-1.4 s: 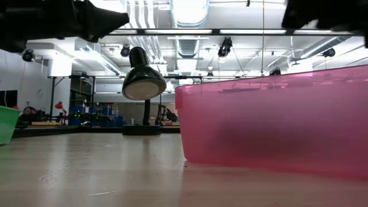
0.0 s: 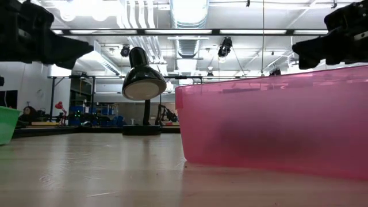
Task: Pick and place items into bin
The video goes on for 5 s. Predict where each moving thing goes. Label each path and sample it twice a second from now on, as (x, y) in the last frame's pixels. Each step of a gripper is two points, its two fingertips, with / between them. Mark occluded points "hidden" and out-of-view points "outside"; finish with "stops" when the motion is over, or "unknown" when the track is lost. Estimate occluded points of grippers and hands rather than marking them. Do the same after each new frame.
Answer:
robot's left gripper: (92, 51)/(89, 49) (91, 54)/(90, 54) (90, 55)/(90, 55) (89, 56)/(89, 56) (89, 57)/(89, 57) (89, 59)/(89, 59) (90, 60)/(90, 60) (90, 63)/(90, 63) stops
robot's right gripper: (295, 46)/(292, 47) (285, 49)/(285, 49) (280, 55)/(280, 55) (286, 56)/(286, 56) (288, 53)/(288, 53) stops

